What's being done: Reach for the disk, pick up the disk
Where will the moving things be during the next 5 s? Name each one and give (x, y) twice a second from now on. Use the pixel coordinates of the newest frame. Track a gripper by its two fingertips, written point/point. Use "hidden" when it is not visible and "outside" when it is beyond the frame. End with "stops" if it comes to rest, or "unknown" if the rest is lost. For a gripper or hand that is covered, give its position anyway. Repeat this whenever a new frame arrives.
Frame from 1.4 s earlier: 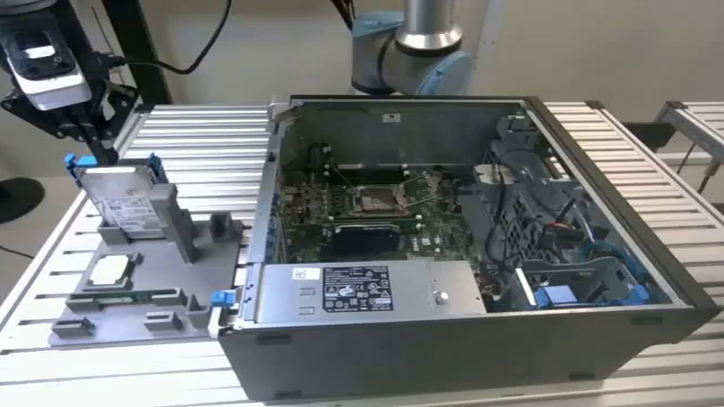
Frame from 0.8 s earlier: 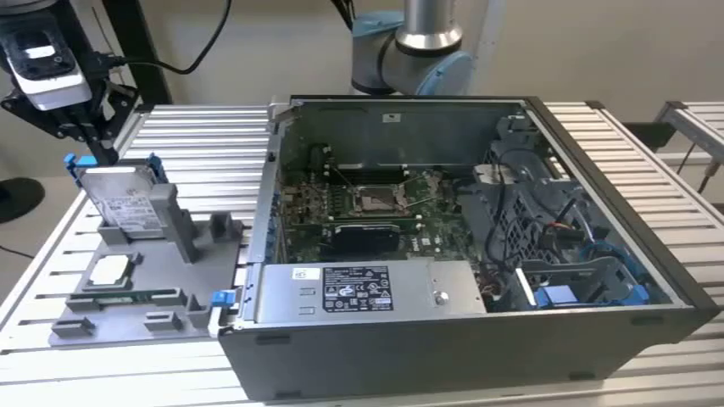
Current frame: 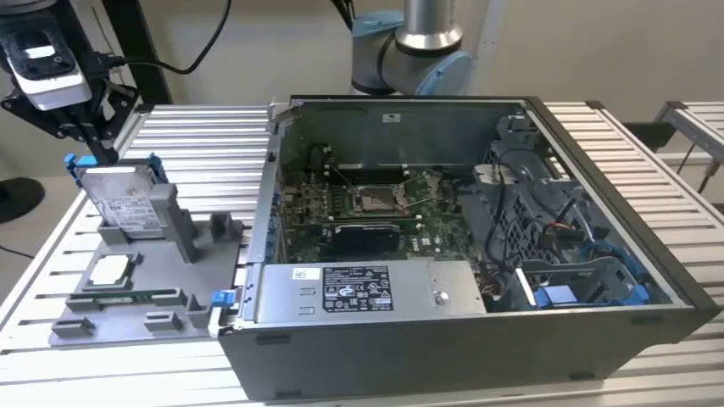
gripper: (114, 162)/(114, 162) (116, 157)/(115, 157) (109, 150)/(109, 150) (95, 149)/(95, 149) (90, 147)/(90, 147) stops

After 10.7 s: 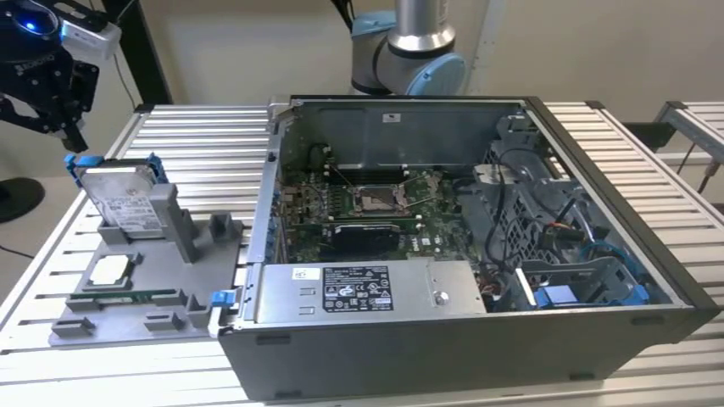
gripper: (78, 149)/(78, 149) (78, 150)/(78, 150) (78, 150)/(78, 150) (78, 150)/(78, 150) (78, 150)/(78, 150) (78, 150)/(78, 150) (94, 122)/(50, 163) (97, 123)/(54, 165) (100, 126)/(62, 168) (102, 132)/(65, 174) (103, 136)/(67, 179)

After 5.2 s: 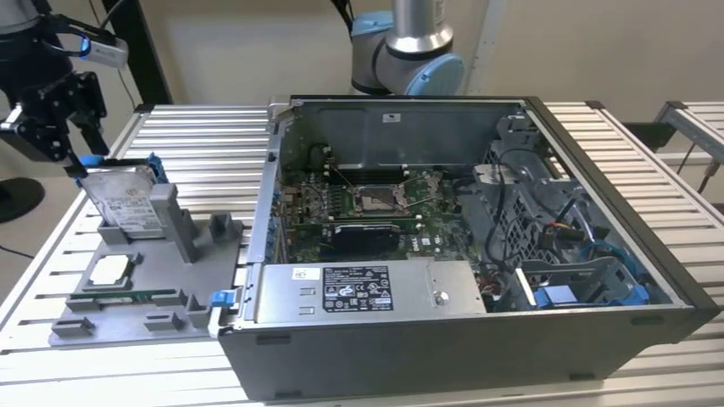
gripper: (104, 138)/(69, 181) (106, 141)/(72, 184) (108, 144)/(76, 187) (111, 147)/(81, 190) (113, 150)/(85, 193) (115, 153)/(88, 196) (117, 157)/(91, 199) (118, 159)/(93, 202) (119, 163)/(95, 205) stops

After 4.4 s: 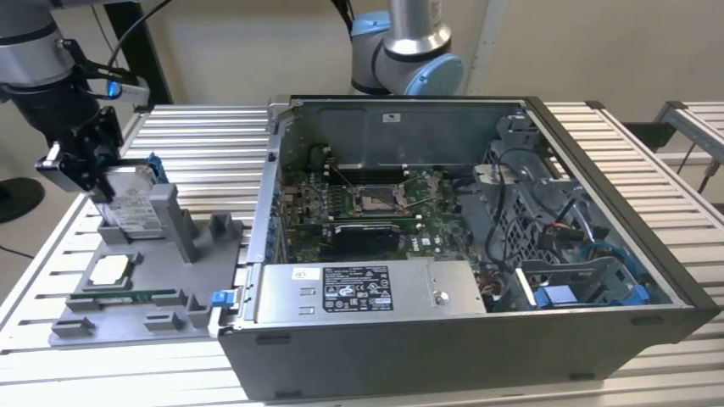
gripper: (120, 165)/(96, 207) (121, 167)/(98, 209) (122, 169)/(99, 211) (122, 169)/(99, 211) (115, 195)/(115, 195) stops

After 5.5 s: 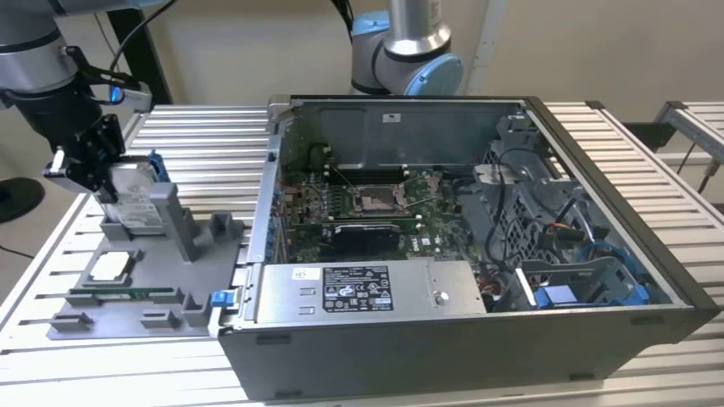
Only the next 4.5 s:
hard disk in blue caddy: (129, 194) (126, 189) (124, 184) (122, 179) (120, 174) (118, 170) (115, 165) (113, 161) (111, 157) (109, 153)
gripper: (115, 194)/(115, 194) (112, 189)/(112, 189) (108, 182)/(108, 182) (105, 176)/(105, 176) (102, 171)/(102, 171) (100, 168)/(100, 168) (98, 164)/(98, 164) (95, 159)/(95, 159) (92, 154)/(92, 154) (90, 149)/(90, 149)

